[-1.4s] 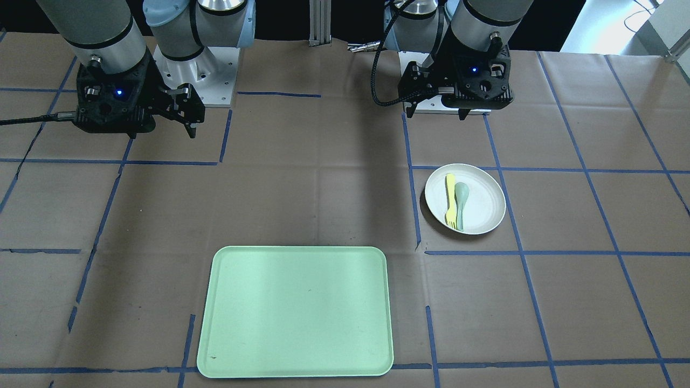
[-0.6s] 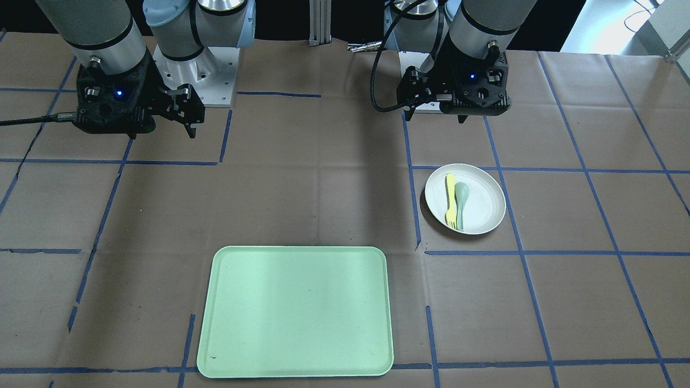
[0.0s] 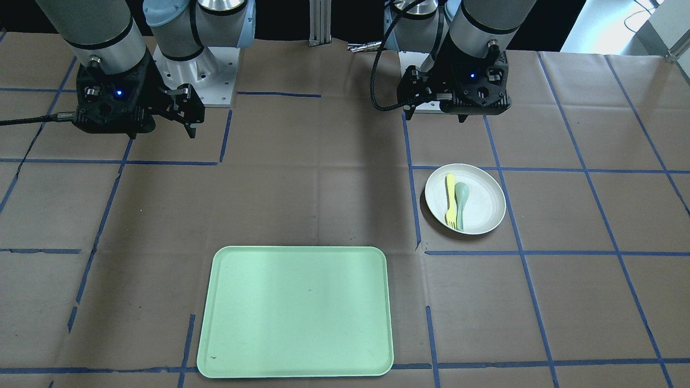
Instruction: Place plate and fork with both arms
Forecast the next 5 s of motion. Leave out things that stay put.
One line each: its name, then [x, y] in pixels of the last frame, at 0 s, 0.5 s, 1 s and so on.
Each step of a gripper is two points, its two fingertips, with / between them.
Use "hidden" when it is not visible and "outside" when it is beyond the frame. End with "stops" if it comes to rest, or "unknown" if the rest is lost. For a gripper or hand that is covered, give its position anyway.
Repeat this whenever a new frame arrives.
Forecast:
white round plate: [466, 199] [466, 199] [466, 199] [466, 199] [466, 199] [466, 199] [466, 199] [464, 200] [462, 201] [458, 202] [418, 213]
yellow plastic fork: [451, 200] [451, 200] [451, 200] [451, 200] [451, 200] [451, 200] [451, 200] [449, 201] [447, 203] [444, 205] [404, 216]
grey-green spoon: [461, 204] [461, 204] [461, 204] [461, 204] [461, 204] [461, 204] [461, 204] [460, 204] [458, 206] [454, 207] [415, 219]
robot's left gripper: [457, 119]/[409, 117] [457, 121]/[409, 116] [481, 139]/[439, 134] [512, 168]/[475, 162] [519, 179]/[485, 174] [514, 191]/[483, 187] [512, 195]/[482, 191] [507, 196]/[486, 194] [497, 196]/[495, 196] [496, 196]/[495, 196] [463, 201]/[461, 201]

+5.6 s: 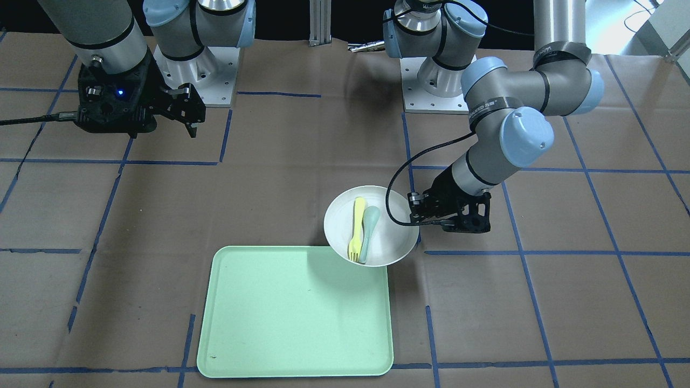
white round plate: [371, 226] [349, 253] [327, 280] [305, 307] stops
yellow plastic fork: [357, 228] [335, 255] [313, 282] [292, 308] stops
grey-green spoon: [369, 233] [347, 259] [325, 286] [304, 313] stops
robot's left gripper: [401, 230]/[399, 230] [361, 272]/[360, 272] [354, 296]/[352, 296] [352, 302]/[351, 302] [352, 300]/[349, 300] [366, 296]/[341, 296] [407, 248]/[363, 248] [441, 143]/[391, 142] [450, 95]/[400, 91] stops
robot's right gripper: [193, 135]/[139, 135] [193, 135]/[139, 135] [193, 135]/[139, 135] [193, 135]/[139, 135] [193, 135]/[139, 135] [193, 135]/[139, 135] [193, 136]/[139, 136] [193, 137]/[140, 138] [193, 150]/[138, 150] [203, 175]/[147, 173] [266, 223]/[211, 221]

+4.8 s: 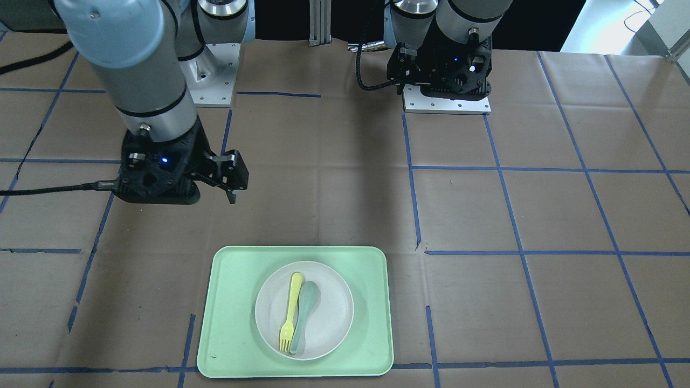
robot's left gripper: [449, 96]/[401, 91] [449, 96]/[401, 91] [449, 97]/[401, 93] [450, 96]/[402, 91] [448, 97]/[401, 93] [443, 96]/[398, 92] [441, 79]/[398, 75] [440, 77]/[397, 73] [441, 74]/[398, 70] [443, 78]/[399, 74] [443, 100]/[398, 96]
robot's right gripper: [230, 199]/[173, 197] [297, 247]/[244, 245] [306, 271]/[267, 269] [301, 281]/[274, 279] [300, 294]/[277, 292] [301, 305]/[278, 303] [297, 308]/[275, 306] [298, 309]/[276, 307] [297, 310]/[278, 309] [290, 312]/[285, 311] [289, 311]/[285, 310]

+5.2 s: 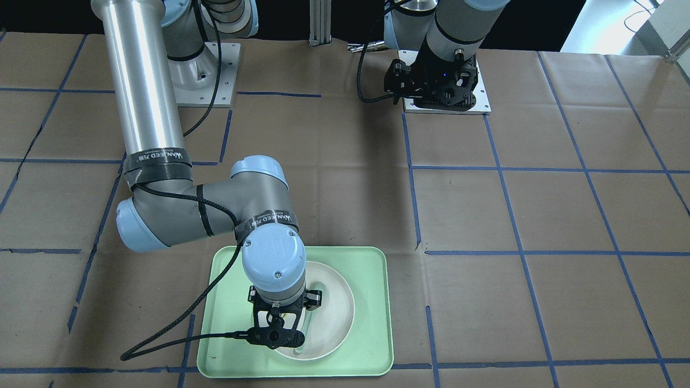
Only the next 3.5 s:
yellow plastic fork: [287, 306] [257, 303] [229, 300] [232, 304] stops
robot's right gripper: [289, 306]/[284, 306] [278, 293]/[273, 293] [235, 303]/[230, 302] [233, 306]/[229, 306] [240, 311]/[218, 311] [242, 305]/[196, 303] [215, 253]/[164, 255] [193, 178]/[139, 177]

